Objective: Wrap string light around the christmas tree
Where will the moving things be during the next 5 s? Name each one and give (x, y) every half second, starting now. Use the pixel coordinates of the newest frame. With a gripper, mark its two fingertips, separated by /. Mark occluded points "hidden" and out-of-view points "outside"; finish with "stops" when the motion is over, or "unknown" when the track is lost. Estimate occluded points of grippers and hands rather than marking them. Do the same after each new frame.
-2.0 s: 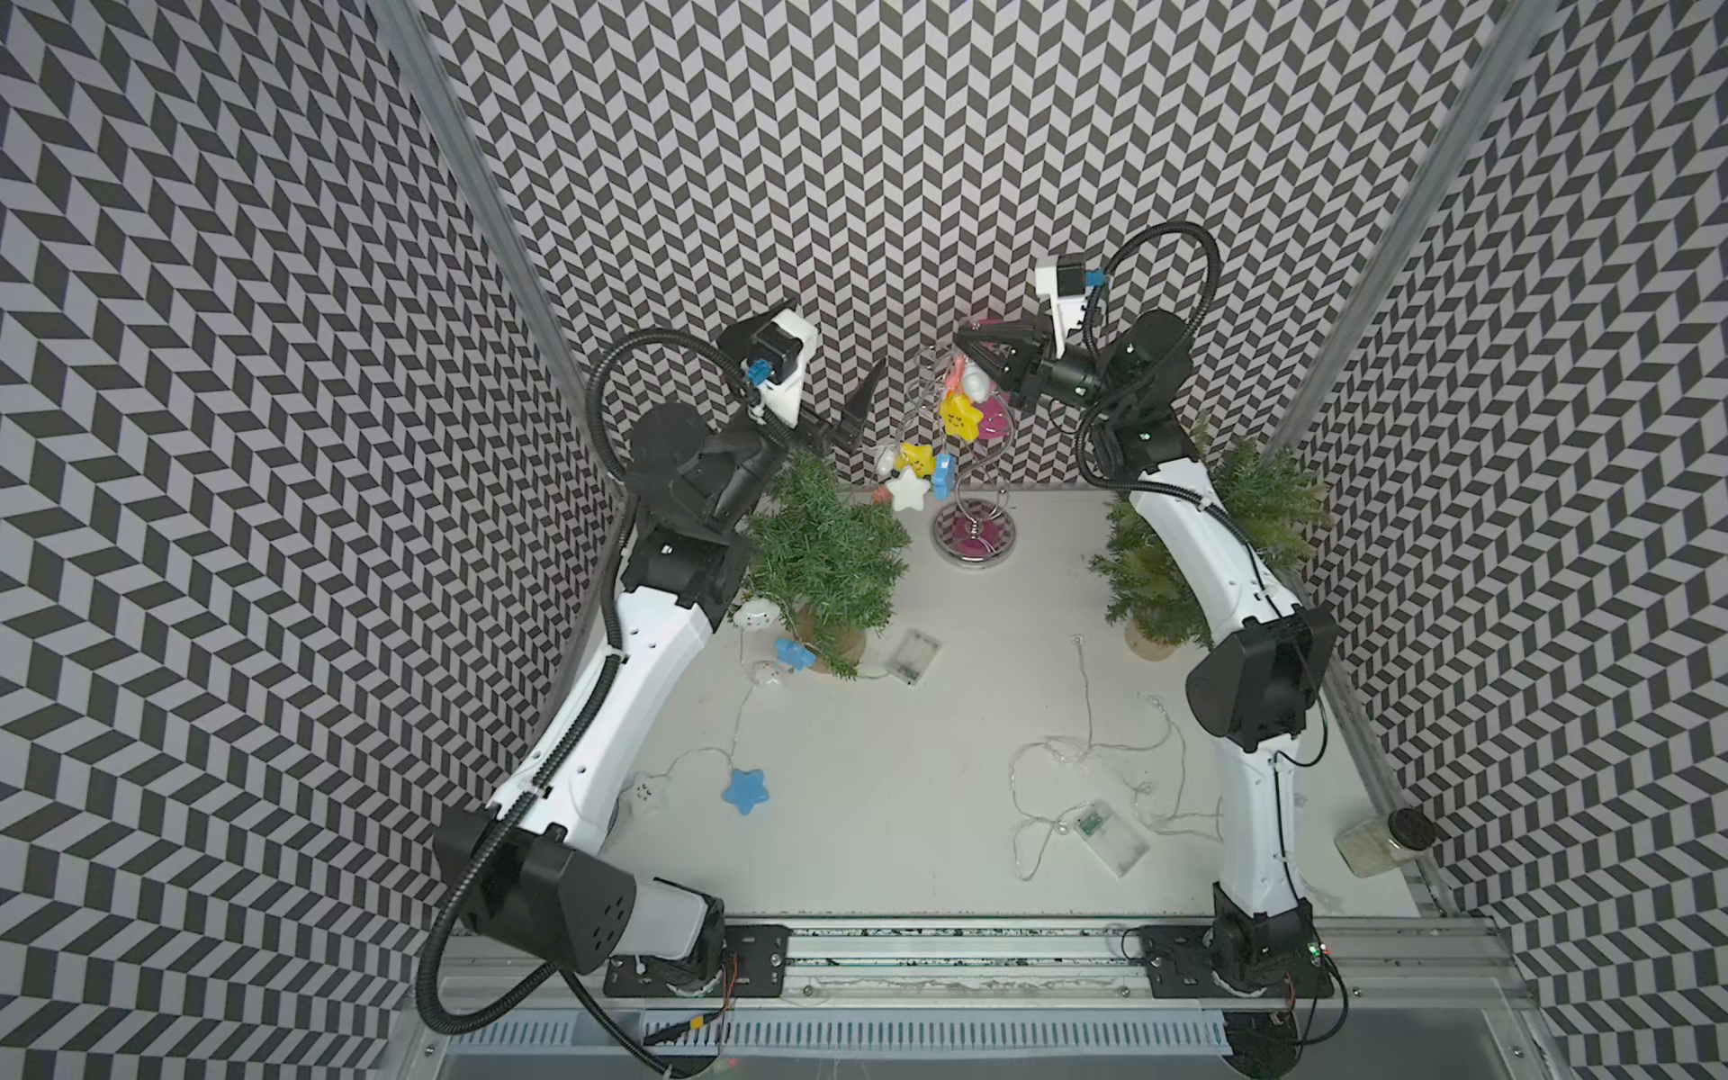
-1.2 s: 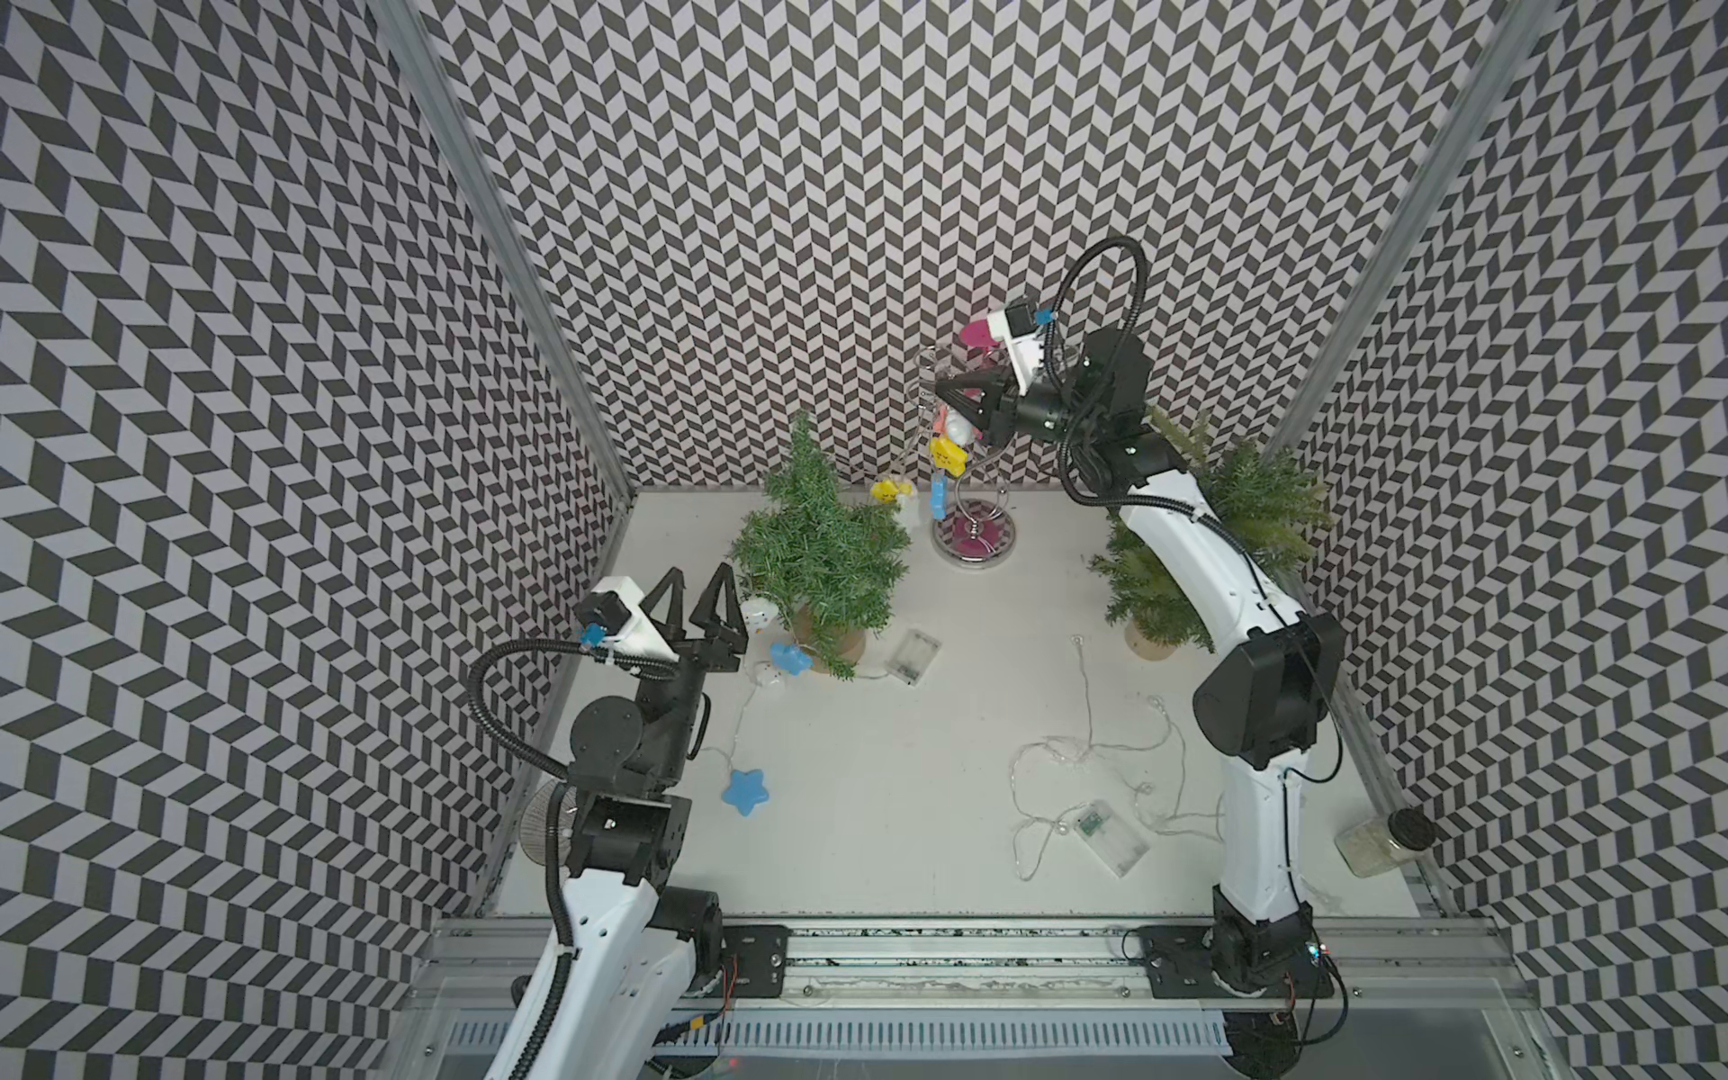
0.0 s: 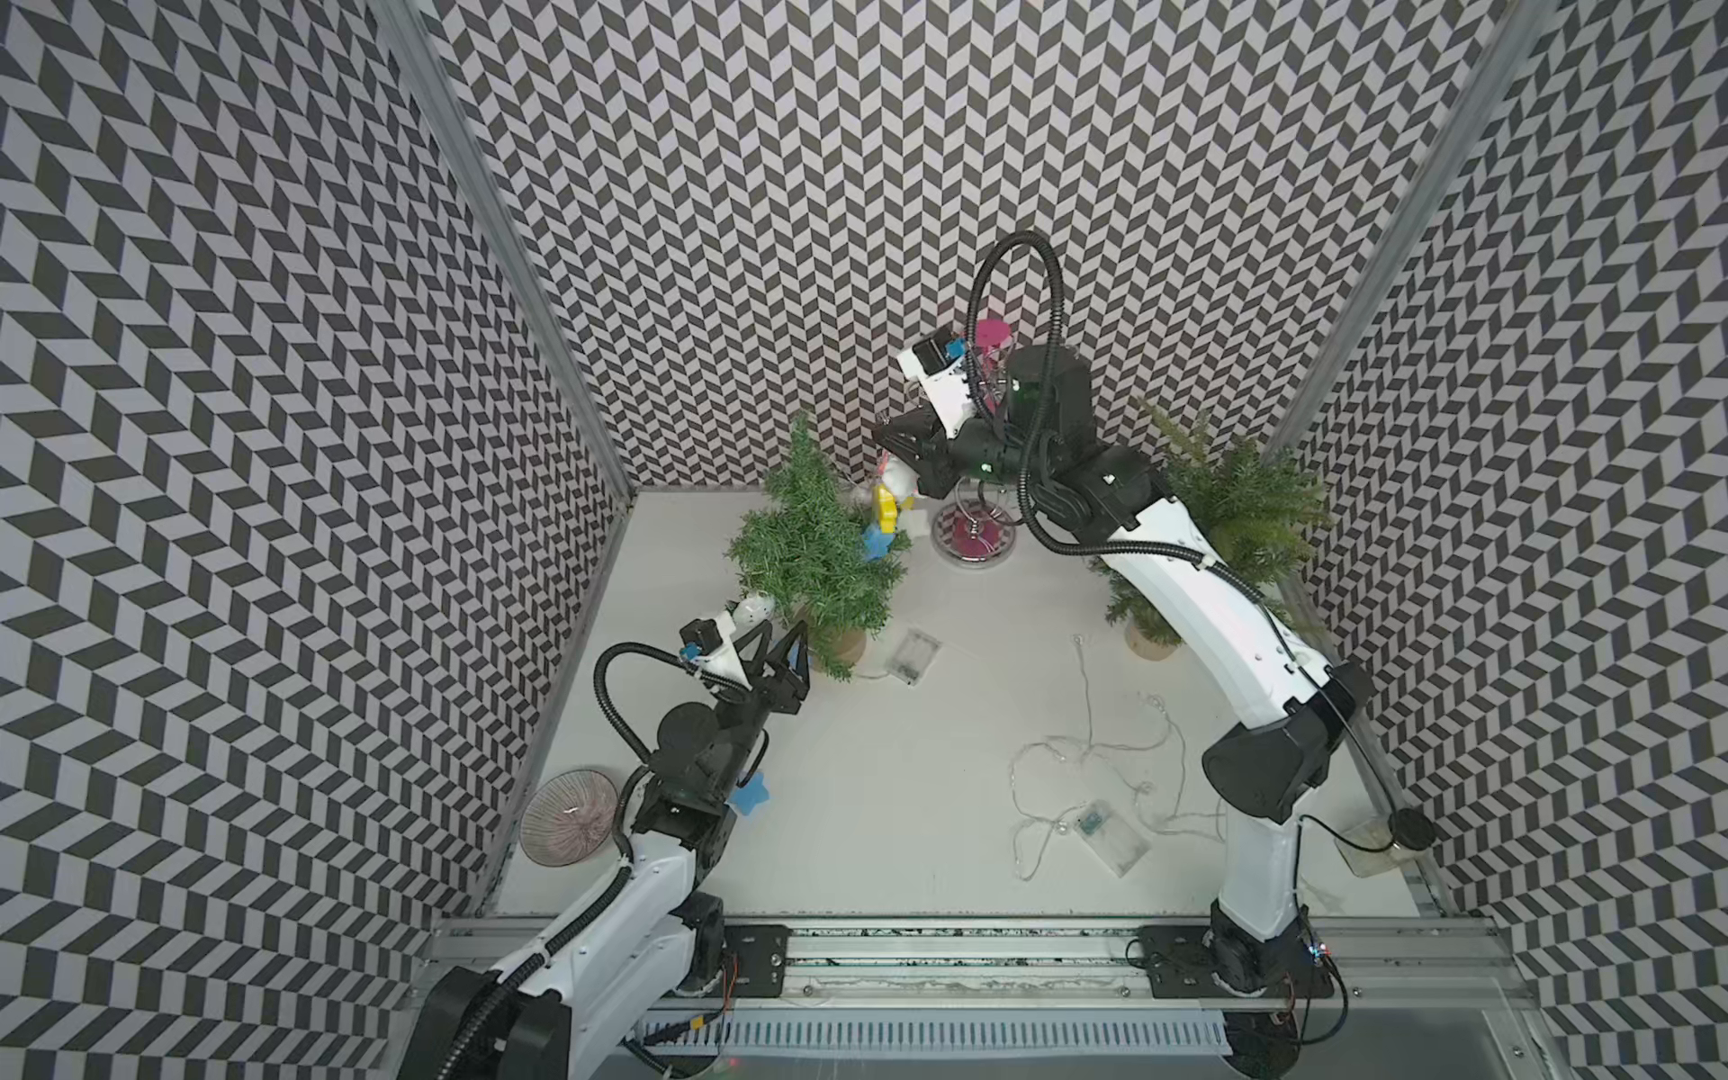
star and cloud string light: (840, 575) (840, 578) (842, 583) (842, 591) (845, 578) (840, 591) (821, 591) (804, 583) (793, 573) (799, 569) (810, 574)
robot's left gripper: (771, 623)/(806, 625) (760, 614)/(798, 616) (812, 578)/(866, 606) (869, 540)/(920, 565) (870, 540)/(883, 546) (821, 559)/(834, 565) (783, 563)/(794, 567) (725, 556)/(735, 556) (694, 508)/(703, 507) (722, 460)/(731, 460) (772, 461)/(781, 462)
robot's right gripper: (875, 431)/(877, 430) (874, 432)/(875, 431) (861, 455)/(861, 453) (853, 483)/(854, 482) (873, 465)/(874, 463) (852, 491)/(852, 489) (829, 501)/(830, 500) (825, 500)/(830, 492) (845, 509)/(853, 498) (905, 523)/(919, 503) (888, 583)/(913, 556)

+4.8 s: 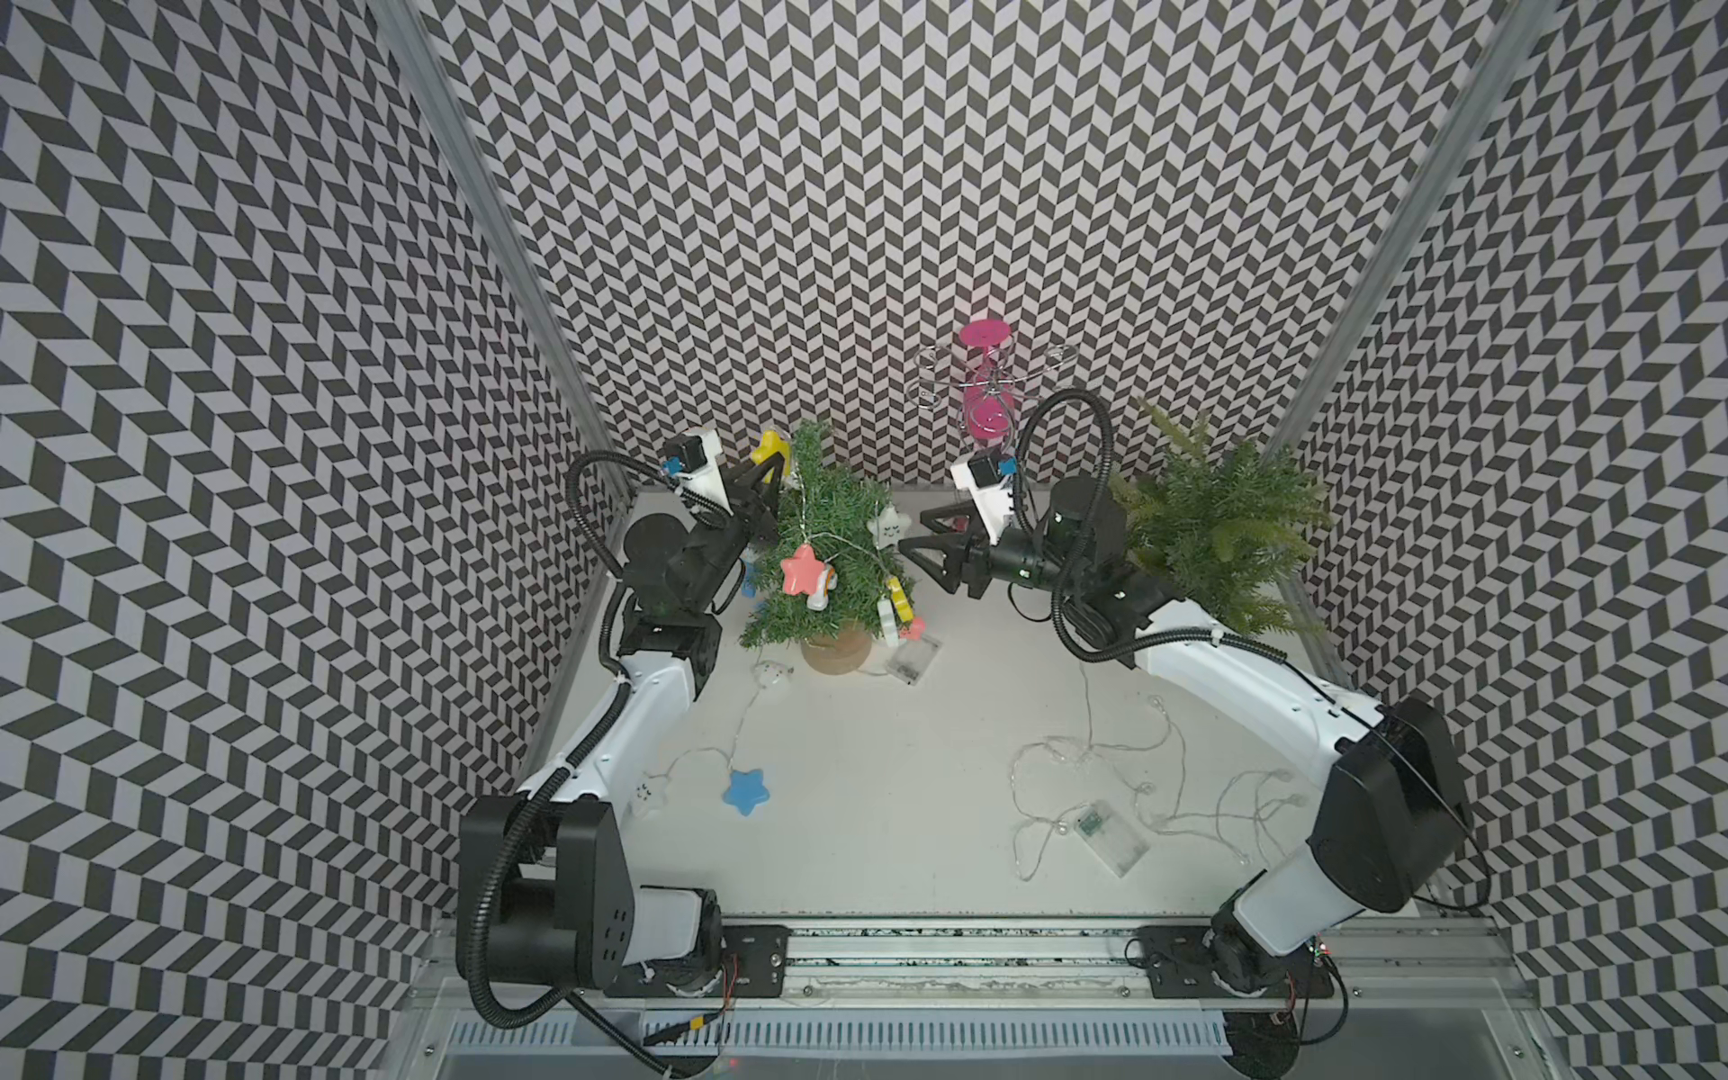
robot's left gripper: (768, 455)/(777, 456) (774, 465)/(783, 466) (780, 475)/(791, 477) (775, 489)/(797, 492) (762, 491)/(804, 497) (735, 491)/(797, 494) (670, 508)/(737, 499) (692, 642)/(734, 626) (642, 649)/(672, 620) (637, 612)/(669, 589) (636, 595)/(669, 579)
robot's right gripper: (899, 544)/(919, 519) (868, 616)/(901, 583) (895, 552)/(934, 533) (889, 516)/(928, 495) (908, 533)/(948, 508) (909, 549)/(950, 517) (894, 567)/(934, 516) (854, 728)/(869, 662) (787, 791)/(781, 739) (739, 762)/(731, 723) (746, 728)/(740, 696)

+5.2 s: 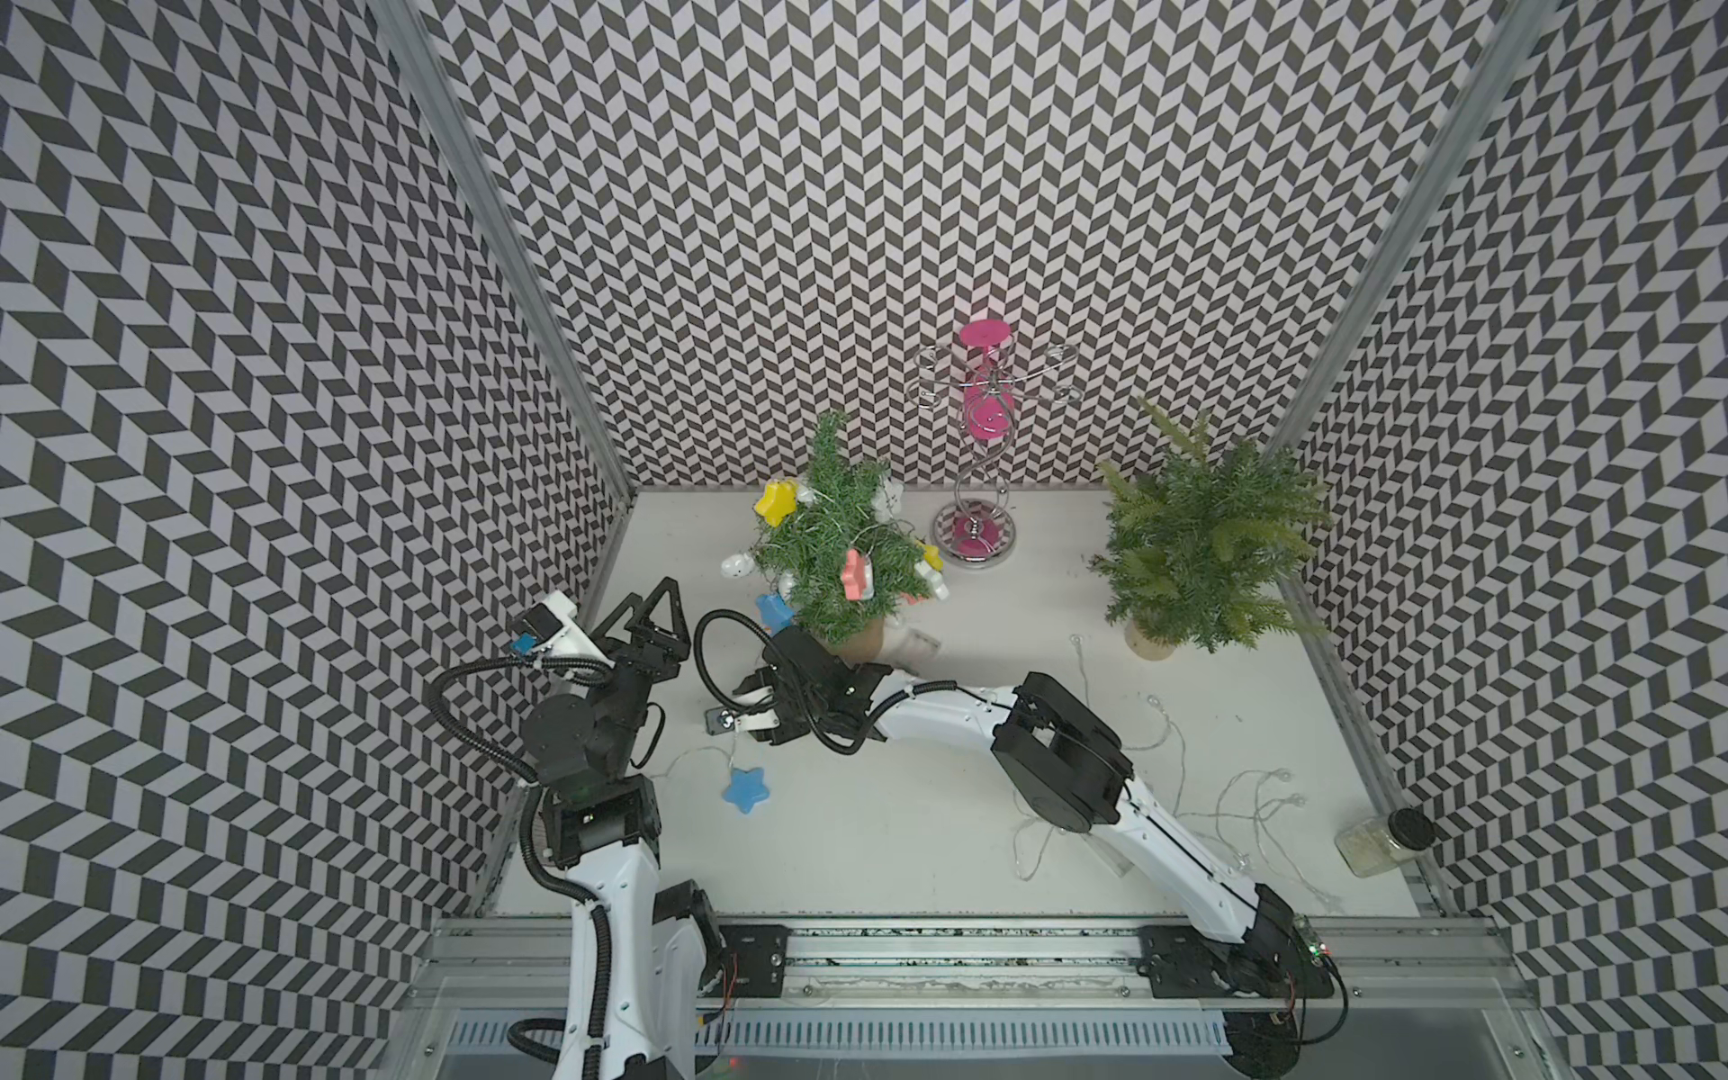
robot's left gripper: (636, 595)/(670, 580) (646, 597)/(678, 584) (651, 593)/(680, 586) (651, 599)/(680, 592) (636, 607)/(665, 599) (637, 613)/(662, 607) (656, 624)/(677, 624) (708, 638)/(725, 644) (759, 601)/(797, 615) (730, 556)/(777, 560) (721, 516)/(723, 516)
robot's right gripper: (741, 721)/(735, 692) (745, 717)/(744, 715) (718, 670)/(718, 667) (712, 668)/(712, 666) (710, 645)/(710, 642) (727, 605)/(728, 603) (739, 533)/(740, 530) (753, 457)/(754, 455) (761, 448)/(762, 446) (760, 458)/(761, 456) (777, 446)/(777, 444)

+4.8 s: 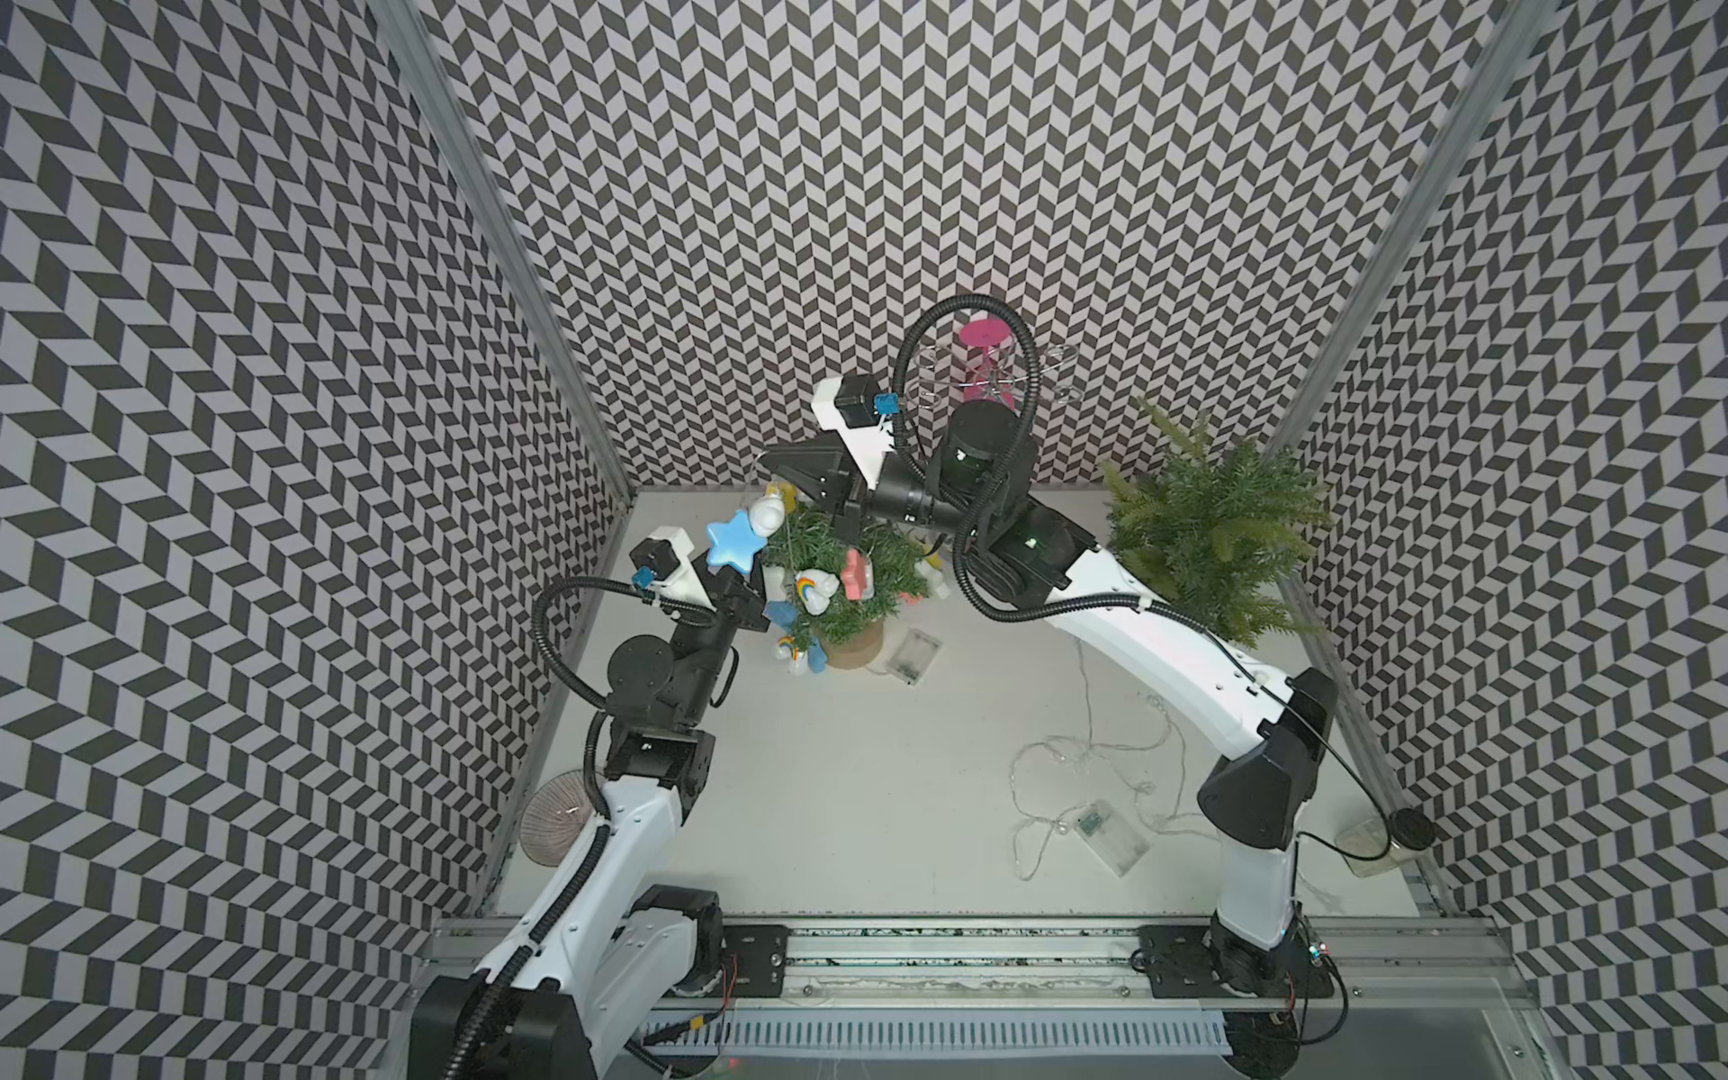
robot's left gripper: (737, 529)/(756, 531) (688, 433)/(691, 433) (729, 275)/(731, 275) (771, 276)/(772, 276) (855, 286)/(857, 286) (910, 340)/(912, 341) (889, 326)/(891, 328) (870, 355)/(872, 357) (851, 355)/(853, 355) (851, 390)/(853, 391) (839, 438)/(841, 439)
robot's right gripper: (768, 453)/(768, 451) (797, 426)/(798, 424) (806, 407)/(814, 396) (811, 456)/(835, 418) (891, 408)/(922, 361) (932, 437)/(961, 404) (904, 490)/(918, 454) (895, 503)/(912, 477) (884, 508)/(898, 487) stops

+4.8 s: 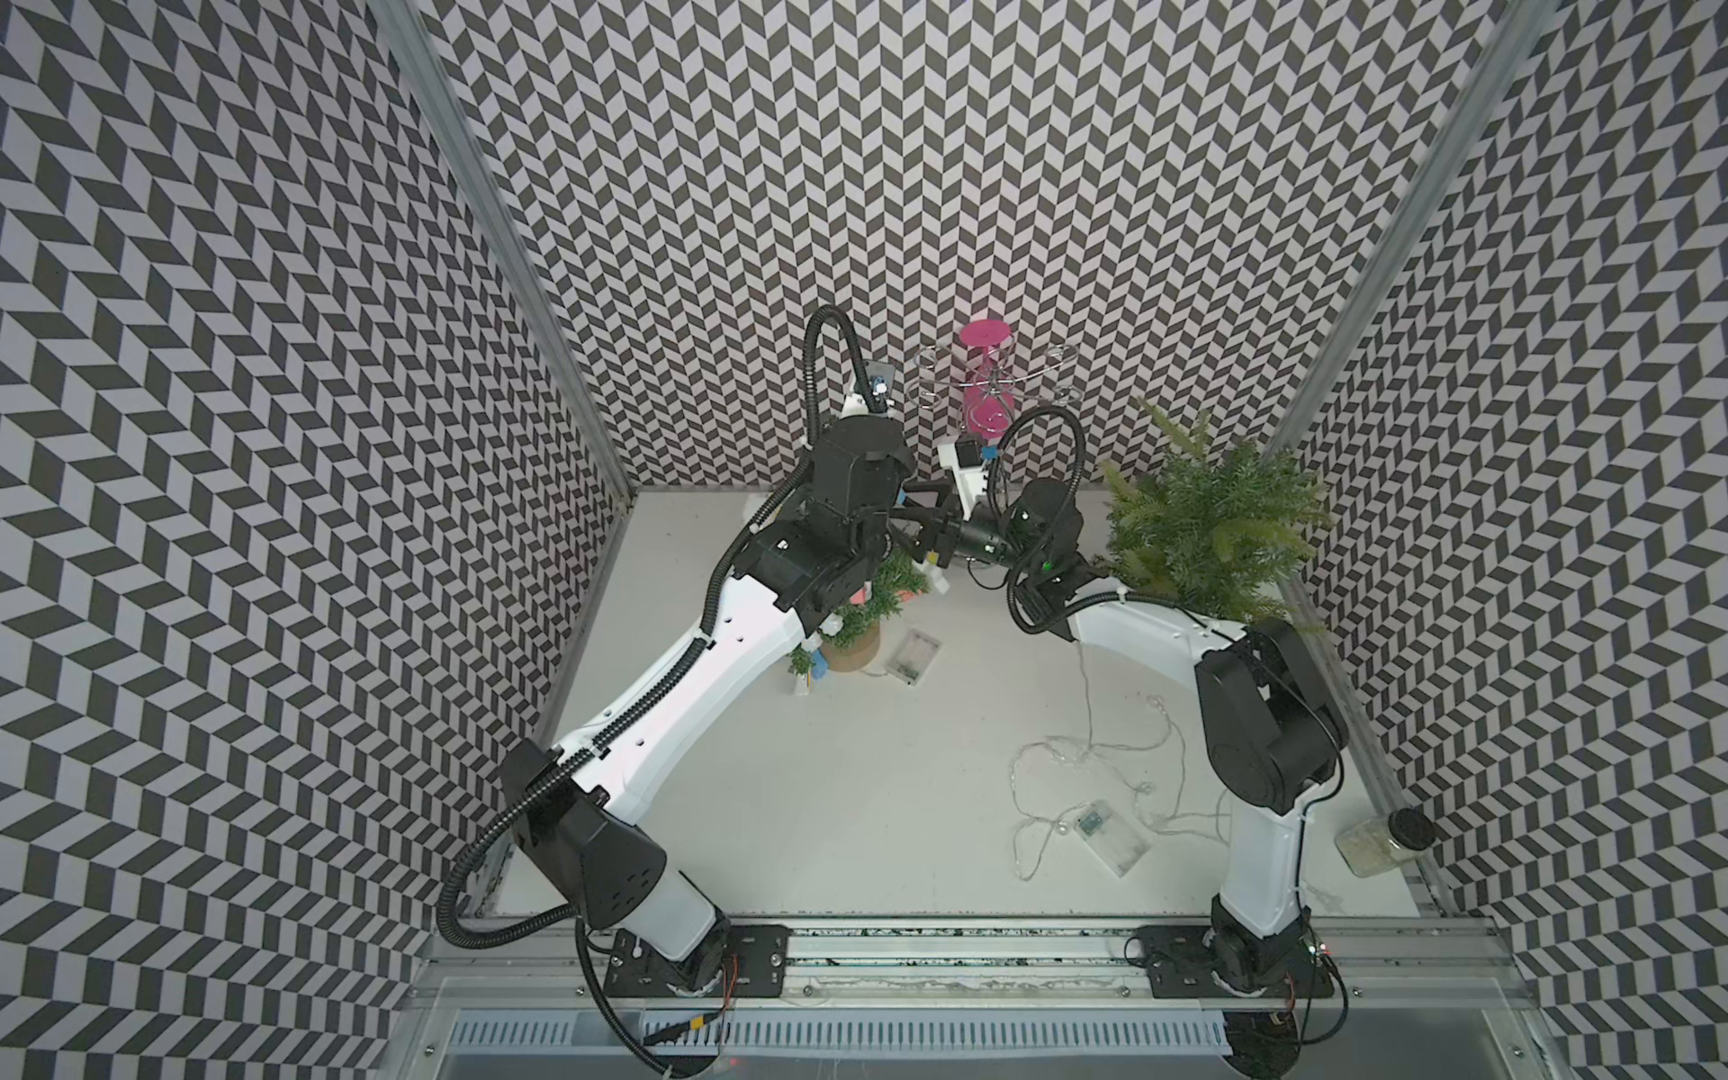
robot's left gripper: (844, 423)/(846, 423) (842, 458)/(845, 459) (822, 466)/(853, 470) (798, 462)/(877, 471) (766, 500)/(854, 510) (761, 600)/(822, 626) (785, 652)/(839, 663) (850, 637)/(911, 667) (902, 655)/(963, 701) (952, 682)/(1006, 733) (960, 685)/(1012, 736)
robot's right gripper: (874, 510)/(891, 489) (892, 525)/(910, 502) (908, 532)/(927, 505) (911, 529)/(933, 501) (936, 532)/(963, 500) (1022, 545)/(1067, 515) (1021, 619)/(1064, 594) (985, 651)/(1036, 624) (1017, 678)/(1072, 656) (1044, 688)/(1100, 690) (1050, 652)/(1097, 659)

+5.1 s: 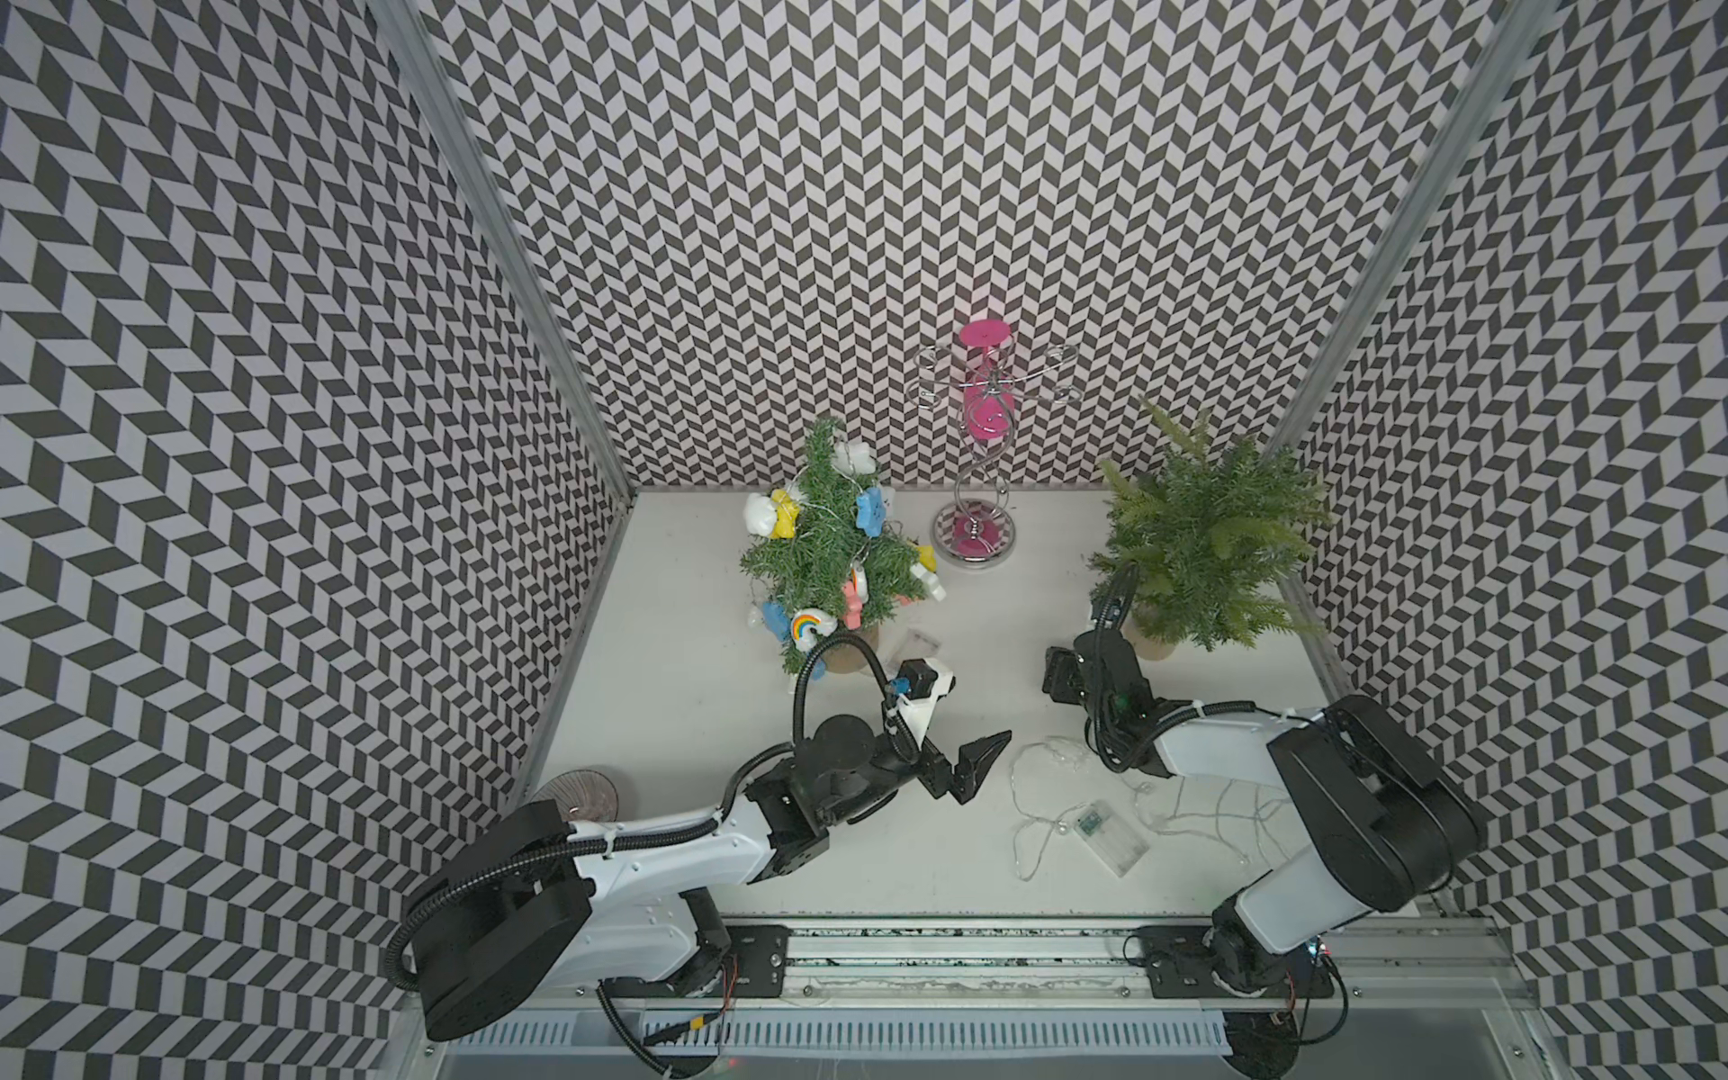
robot's right gripper: (1051, 651)/(1094, 657) (1053, 654)/(1084, 659) (1015, 662)/(1033, 661) (1041, 662)/(1061, 661) (1040, 673)/(1056, 673) (1033, 682)/(1045, 682) (1037, 684)/(1039, 684) (1034, 660)/(1036, 660) (1015, 655)/(1039, 652) (1030, 666)/(1041, 665) (1037, 664)/(1039, 664)

